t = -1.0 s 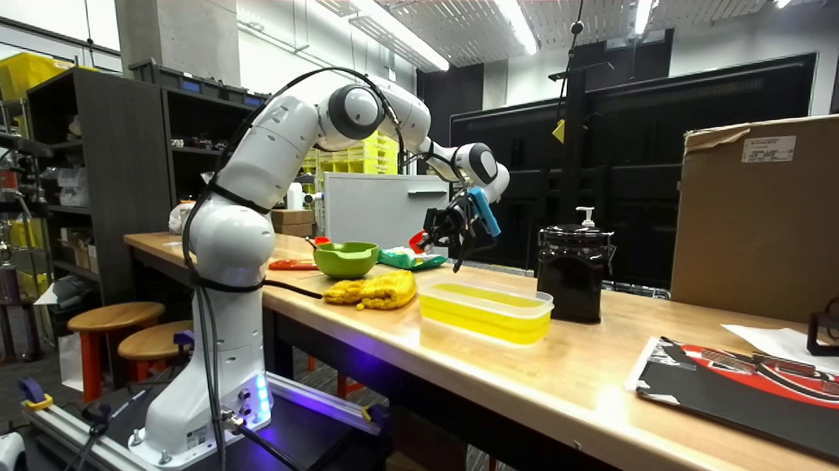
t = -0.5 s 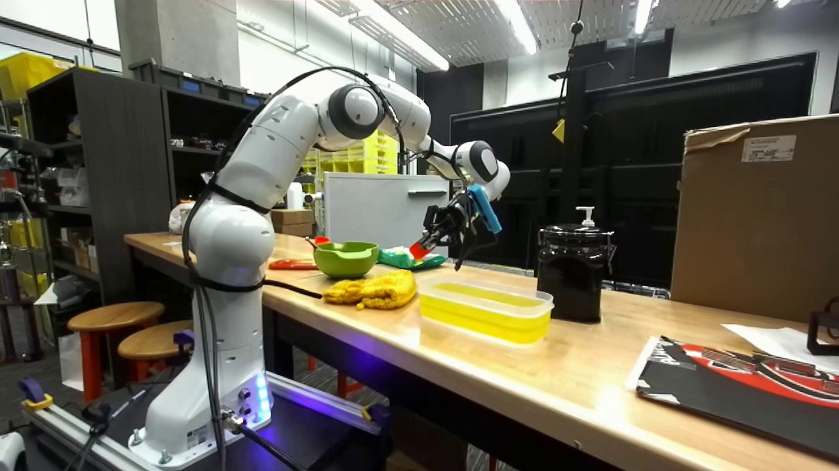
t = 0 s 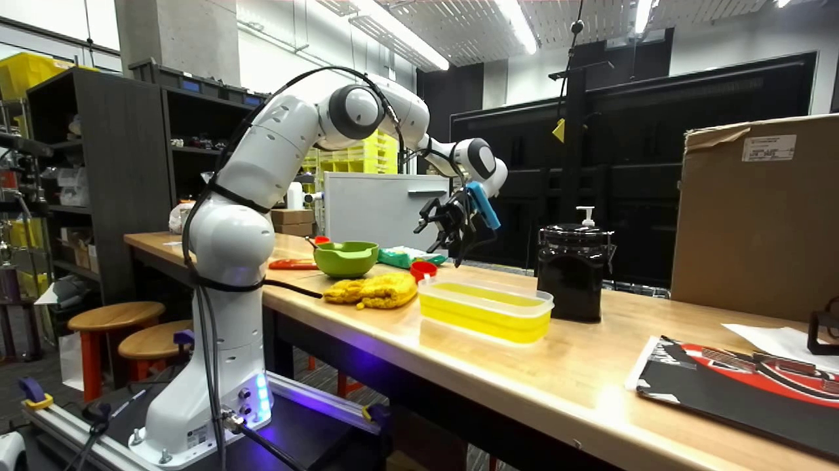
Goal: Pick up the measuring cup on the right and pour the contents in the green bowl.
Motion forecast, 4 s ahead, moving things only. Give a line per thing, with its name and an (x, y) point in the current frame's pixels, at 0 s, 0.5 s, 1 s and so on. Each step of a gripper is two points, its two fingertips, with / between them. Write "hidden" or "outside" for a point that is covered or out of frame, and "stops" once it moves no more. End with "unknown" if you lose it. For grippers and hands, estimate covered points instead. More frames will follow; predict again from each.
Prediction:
gripper: (428, 251)/(416, 232) (436, 248)/(418, 223) (443, 238)/(423, 219) (435, 229)/(415, 218) (421, 224)/(402, 220) (392, 221)/(379, 215) (373, 215)/(369, 205) (360, 209)/(368, 196) (346, 207)/(364, 197)

